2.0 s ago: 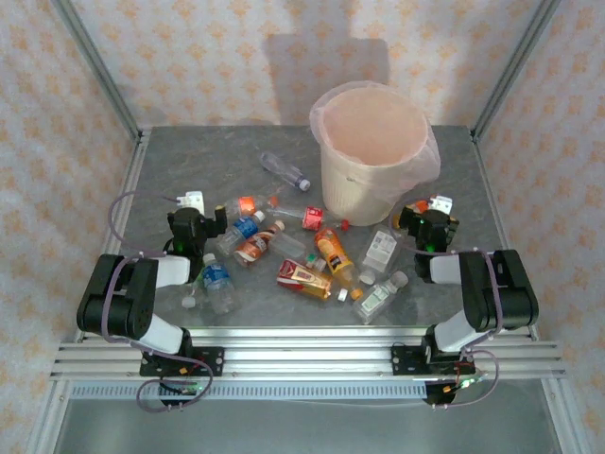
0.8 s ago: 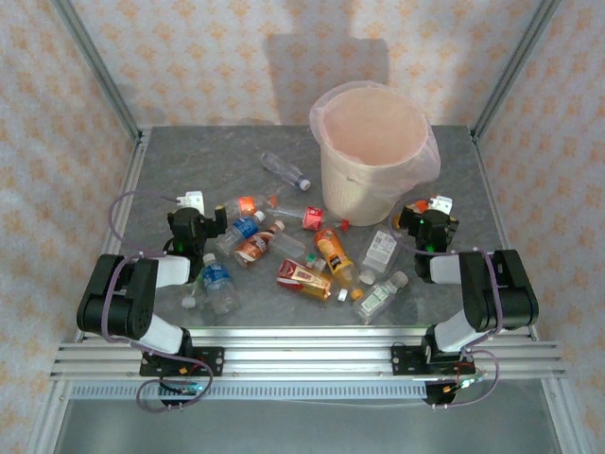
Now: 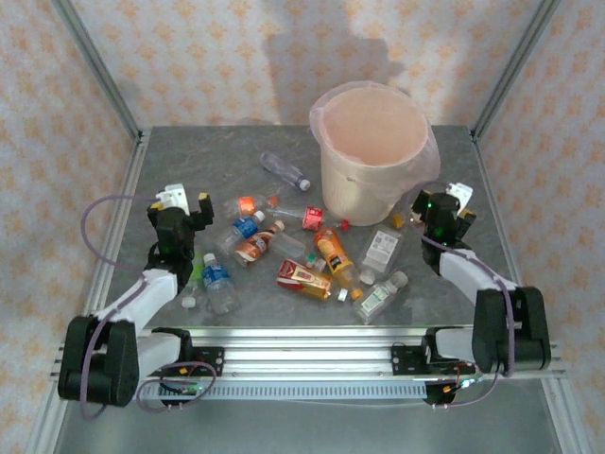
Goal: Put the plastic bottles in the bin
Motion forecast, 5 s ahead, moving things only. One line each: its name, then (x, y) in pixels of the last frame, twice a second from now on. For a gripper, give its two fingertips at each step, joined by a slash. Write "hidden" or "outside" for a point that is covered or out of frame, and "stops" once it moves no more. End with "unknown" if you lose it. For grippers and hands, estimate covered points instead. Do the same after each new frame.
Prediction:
clear bottle with white label: (379, 298) (379, 298) (379, 298) (381, 298) (384, 300) (388, 301) (394, 298) (417, 261) hidden hidden (375, 131)
left gripper: (156, 205)/(204, 196) (132, 217)/(182, 196) (134, 222)/(182, 198) (136, 225)/(183, 200) (137, 225)/(184, 200) (138, 225)/(185, 200) (138, 225)/(185, 200) (136, 219)/(184, 193) (141, 215)/(190, 190) (149, 208)/(197, 188) (149, 209)/(199, 189)
right gripper: (424, 192)/(470, 214) (425, 224)/(465, 241) (391, 260)/(427, 283) (371, 283)/(404, 308) (373, 287)/(401, 309) (375, 291)/(398, 310) (380, 290)/(401, 307) (405, 252)/(427, 269) (394, 177)/(416, 188) (367, 114)/(389, 123) (357, 130)/(379, 136)

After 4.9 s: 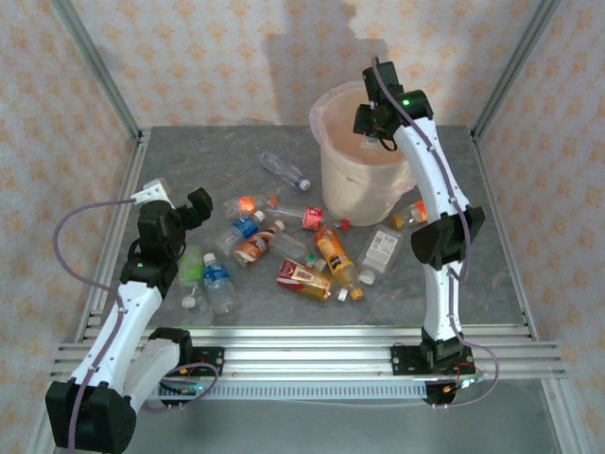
clear bottle with white label: (376, 128) (368, 144) hidden hidden hidden hidden hidden hidden hidden hidden hidden
clear bottle with green label: (192, 276) (192, 276) (192, 276) (192, 276) (192, 276) (192, 276) (192, 276) (192, 276) (191, 274) (190, 271) (188, 259)
water bottle with light blue label: (218, 285) (218, 285) (218, 285) (218, 285) (218, 285) (218, 285) (218, 285) (218, 285) (223, 282) (231, 279) (226, 287)
left gripper: (149, 209)/(199, 189) (149, 209)/(199, 189) (149, 212)/(197, 193) (147, 218)/(195, 198) (145, 234)/(190, 209) (151, 252)/(193, 224) (163, 272)/(203, 243) (168, 280)/(205, 249) (170, 278)/(200, 250) (172, 276)/(196, 253) (172, 262)/(193, 242)
right gripper: (358, 126)/(381, 132) (351, 147)/(373, 149) (343, 147)/(367, 154) (339, 145)/(364, 153) (350, 120)/(368, 132) (363, 125)/(377, 139) (373, 144)/(385, 159) (374, 153)/(386, 169) (372, 156)/(384, 171) (371, 157)/(382, 172) (367, 159)/(379, 174)

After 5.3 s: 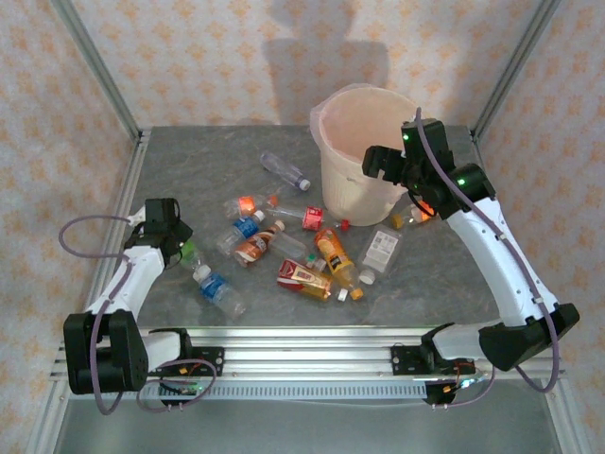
clear bottle with green label: (186, 251) (188, 250) (190, 248) (194, 244) (199, 240) (203, 230) (216, 211) (243, 179) (264, 160) (270, 159) (290, 145)
water bottle with light blue label: (220, 294) (220, 294) (220, 294) (219, 295) (217, 296) (226, 287) (229, 285) (223, 292) (221, 293) (228, 287) (229, 285)
left gripper: (172, 253)/(191, 234) (173, 251)/(192, 232) (175, 248)/(194, 230) (179, 244)/(197, 225) (182, 240)/(201, 220) (186, 226)/(205, 207) (199, 202)/(217, 184) (228, 166)/(244, 148) (250, 144)/(266, 126) (254, 144)/(271, 126) (231, 148)/(255, 127)
right gripper: (365, 161)/(376, 176) (365, 161)/(377, 176) (365, 161)/(377, 176) (364, 162)/(375, 177) (362, 163)/(373, 178) (361, 164)/(372, 179) (341, 170)/(351, 186) (294, 180)/(302, 196) (261, 177)/(269, 193) (258, 170)/(265, 185) (277, 155)/(284, 169)

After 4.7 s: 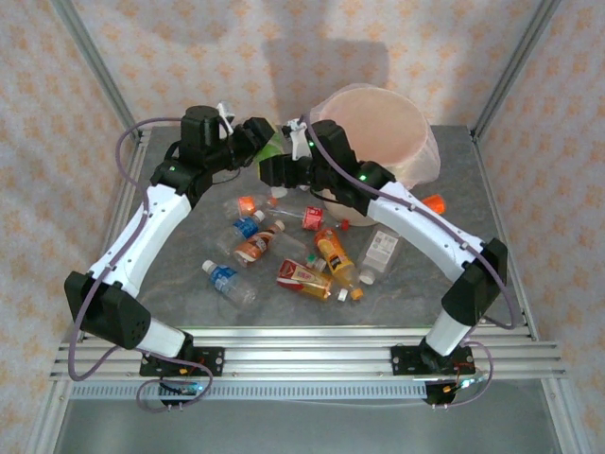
clear bottle with green label: (271, 158) (302, 136) (333, 113) (370, 104) (375, 109) hidden hidden hidden hidden hidden hidden
left gripper: (255, 144)/(272, 126) (215, 152)/(244, 128) (174, 159)/(216, 130) (160, 195)/(204, 169) (159, 223)/(202, 199) (164, 241)/(204, 214) (168, 257)/(205, 226) (173, 273)/(207, 238) (185, 296)/(218, 256) (193, 303)/(228, 262) (201, 301)/(234, 264)
right gripper: (260, 167)/(266, 182) (289, 146)/(297, 160) (318, 124)/(328, 139) (354, 114)/(365, 128) (359, 115)/(369, 127) (353, 120)/(363, 133) (347, 126)/(356, 140) (342, 132)/(348, 146) (349, 111)/(355, 127) (351, 107)/(357, 124) (339, 120)/(346, 137)

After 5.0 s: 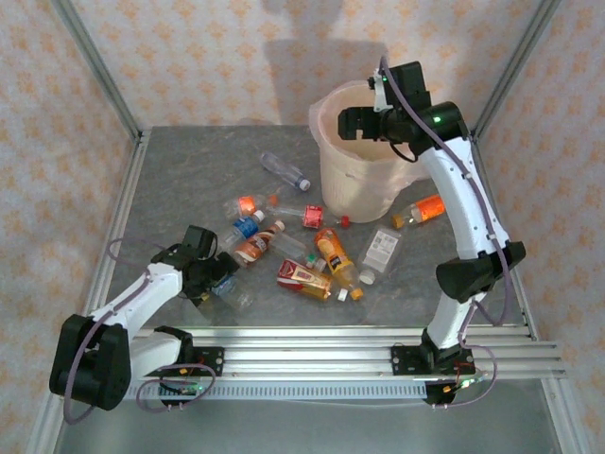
water bottle with light blue label: (228, 288) (220, 290) (216, 261) (230, 224) (255, 197) (280, 169) (294, 153) (312, 144) (355, 91) (364, 106) (363, 128)
left gripper: (201, 301)/(234, 264) (206, 300)/(228, 278) (203, 262)/(223, 242) (217, 221)/(235, 203) (245, 193)/(262, 176) (273, 166)/(288, 149) (287, 148)/(303, 129) (236, 123)/(272, 101) (190, 149)/(234, 125) (162, 167)/(207, 145) (161, 172)/(205, 149)
right gripper: (339, 120)/(346, 137) (340, 127)/(347, 144) (344, 144)/(351, 161) (332, 161)/(340, 178) (313, 166)/(321, 183) (293, 171)/(302, 187) (283, 174)/(290, 189) (302, 163)/(309, 178) (338, 108)/(347, 124) (349, 115)/(359, 127) (351, 135)/(362, 144)

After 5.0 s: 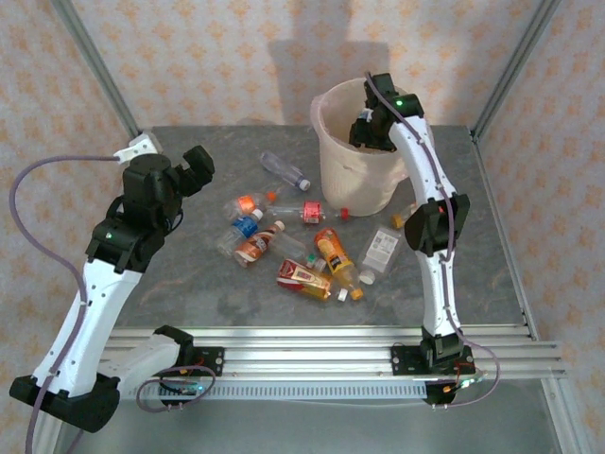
left gripper: (161, 172)/(205, 149) (165, 172)/(209, 149) (166, 172)/(211, 149) (168, 174)/(213, 151) (173, 182)/(217, 161) (174, 194)/(218, 175) (175, 195)/(219, 175) (176, 196)/(220, 176) stops
right gripper: (351, 135)/(362, 144) (345, 136)/(357, 145) (343, 139)/(356, 148) (340, 141)/(354, 151) (340, 138)/(351, 150) (362, 131)/(373, 148) (383, 160)/(403, 179) (404, 188)/(433, 210) (411, 198)/(443, 223) (409, 197)/(440, 224) (407, 195)/(437, 225)

